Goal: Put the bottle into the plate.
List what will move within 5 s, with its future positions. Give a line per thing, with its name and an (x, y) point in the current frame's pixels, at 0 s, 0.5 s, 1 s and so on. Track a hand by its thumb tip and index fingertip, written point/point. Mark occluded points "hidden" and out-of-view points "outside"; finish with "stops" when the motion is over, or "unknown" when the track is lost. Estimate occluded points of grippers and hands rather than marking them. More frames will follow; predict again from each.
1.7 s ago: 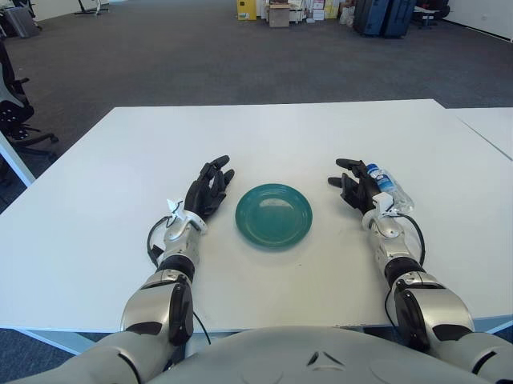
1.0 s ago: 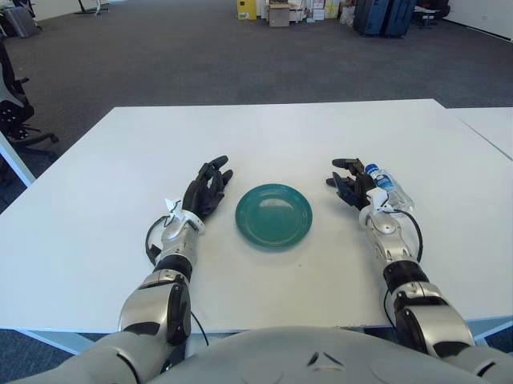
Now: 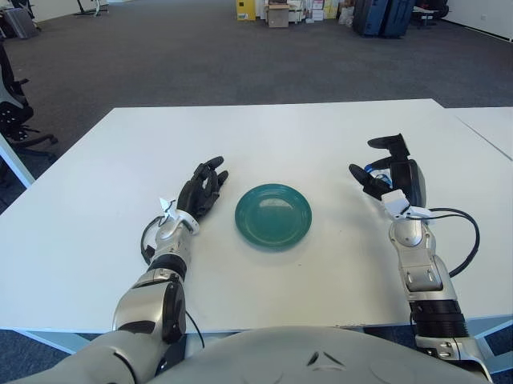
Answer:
clear plastic bottle with blue cap: (389, 190) (388, 190) (388, 190) (388, 190) (389, 190) (389, 188) (383, 183) (382, 181) (383, 181) (382, 183) (379, 185)
right robot hand: (350, 166)/(369, 142) (365, 170)/(390, 135) (379, 174)/(411, 128) (374, 179)/(405, 136) (372, 179)/(402, 141) (363, 185)/(390, 149) (353, 188)/(374, 152) (351, 188)/(370, 153) (357, 189)/(373, 155) (359, 190)/(372, 156) (359, 192)/(368, 158)

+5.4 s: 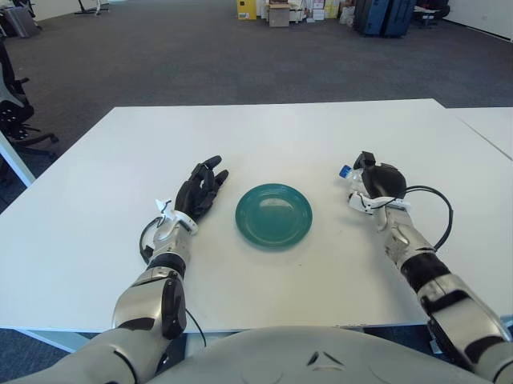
clear plastic bottle with blue cap: (370, 185) (342, 193) (325, 204) (311, 207) (296, 203) (288, 197) (286, 190) (278, 193) (274, 195) (271, 199) (269, 201)
right robot hand: (350, 196)/(356, 164) (324, 208)/(325, 171) (310, 222)/(303, 184) (299, 228)/(288, 189) (286, 222)/(273, 187) (279, 215)/(264, 181) (279, 208)/(262, 176) (271, 212)/(254, 179) (265, 218)/(250, 182) (258, 222)/(242, 180) (255, 222)/(236, 174)

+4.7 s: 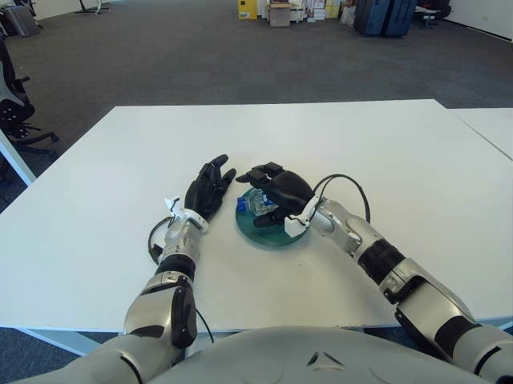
right robot hand: (254, 223)/(236, 179) (255, 222)/(236, 170) (272, 192)/(262, 138) (321, 139)/(333, 98) (328, 152)/(340, 122) (335, 164)/(348, 146) (339, 168)/(345, 153) (341, 171)/(340, 157) (344, 173)/(335, 160) stops

